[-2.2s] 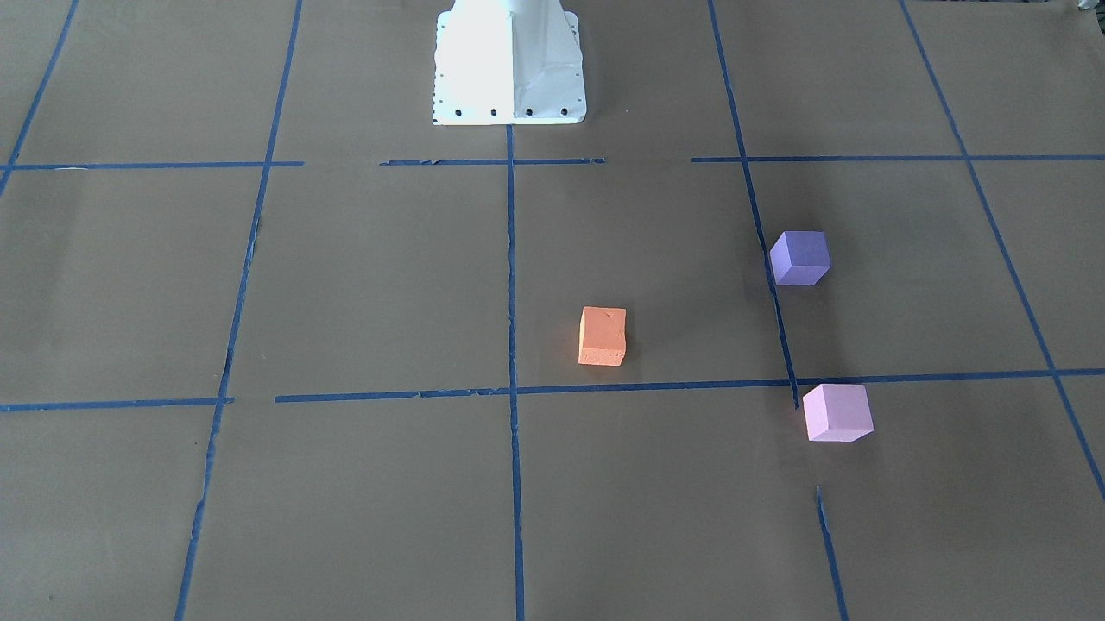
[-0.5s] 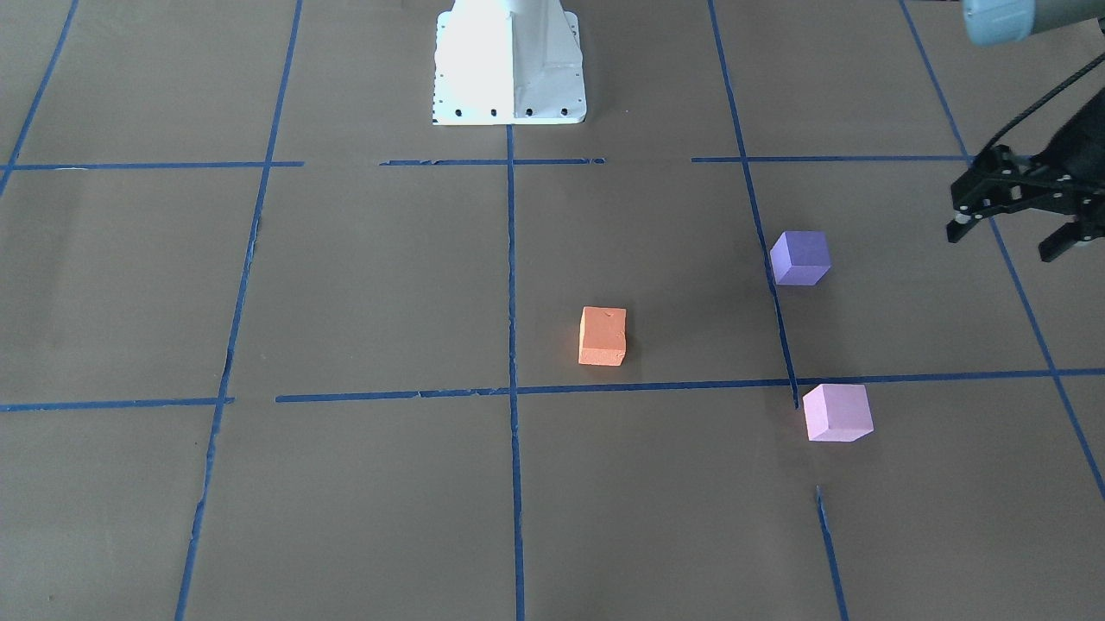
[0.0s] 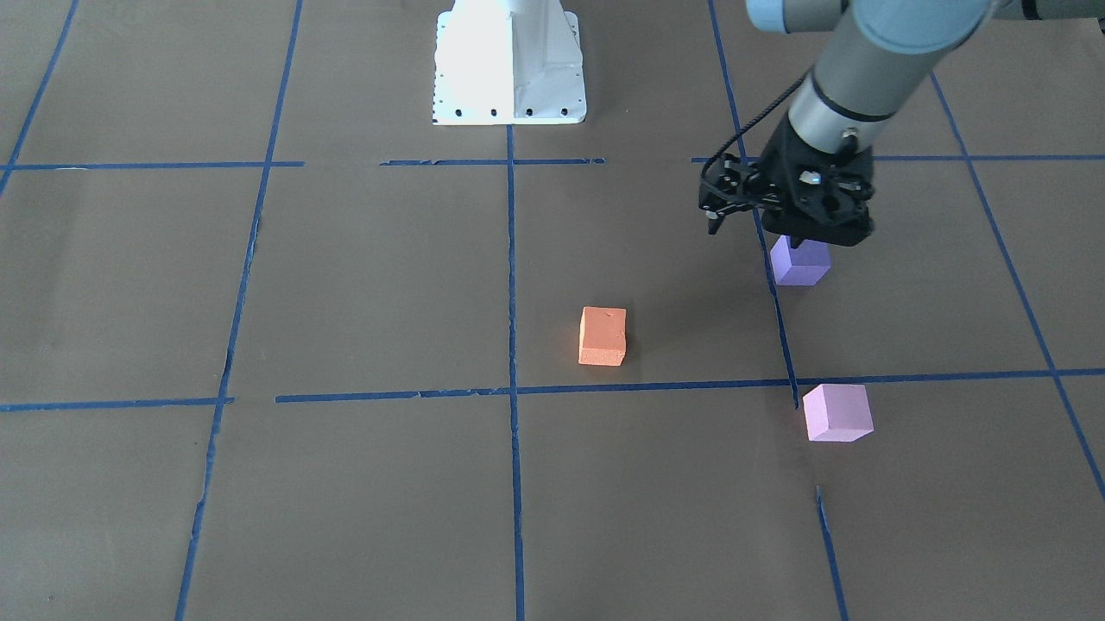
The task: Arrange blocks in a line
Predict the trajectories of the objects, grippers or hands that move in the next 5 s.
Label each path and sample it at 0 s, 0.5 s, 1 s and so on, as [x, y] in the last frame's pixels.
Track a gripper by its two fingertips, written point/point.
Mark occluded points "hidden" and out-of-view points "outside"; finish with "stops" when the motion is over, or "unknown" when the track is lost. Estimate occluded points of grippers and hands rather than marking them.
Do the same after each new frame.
orange block: [603, 336] [603, 336] [603, 336] [603, 336] [603, 336] [603, 336] [601, 336] [625, 327] [680, 322] [736, 332] [776, 328]
robot's left gripper: [791, 242]/[717, 228] [684, 264]/[619, 251] [645, 305]/[581, 301] [633, 319]/[571, 318] [632, 326]/[572, 325] [629, 326]/[570, 325] [621, 330]/[574, 330] [630, 318]/[595, 318] [698, 311]/[663, 314] [779, 326]/[745, 328] [819, 321]/[784, 322]

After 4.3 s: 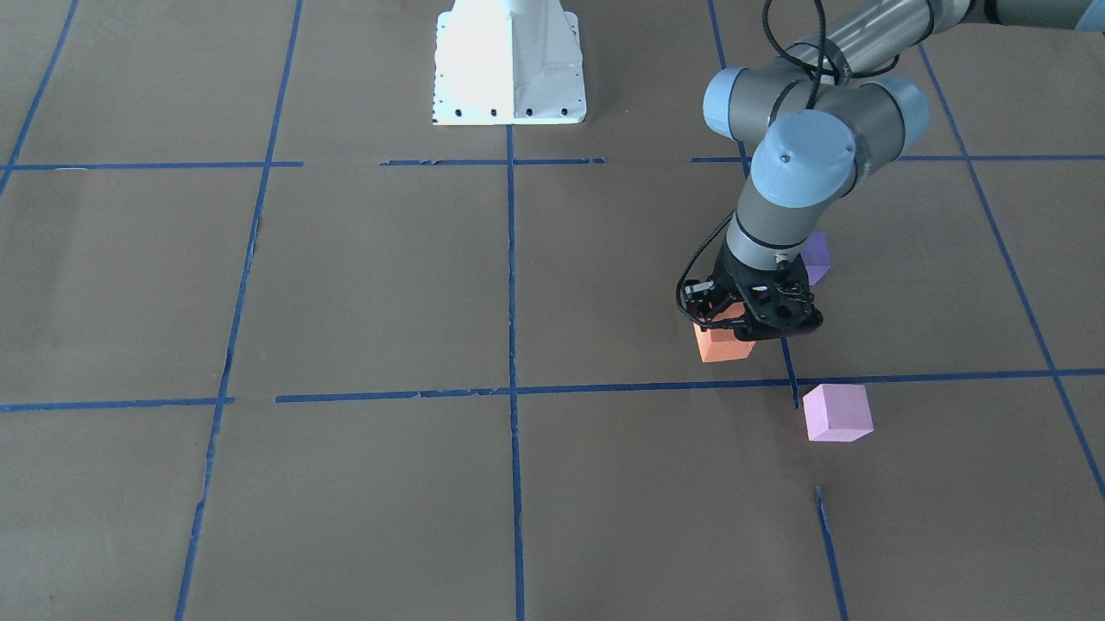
orange block: [723, 333] [763, 329] [803, 325] [815, 320] stops
robot's left gripper: [757, 324]/[722, 327] [811, 325]/[777, 326] [824, 315]/[791, 316] [828, 310]/[796, 311] [832, 311]/[800, 313] [846, 310]/[791, 312] [863, 315]/[801, 317] [909, 305]/[840, 301] [1065, 320]/[984, 314] outside outside

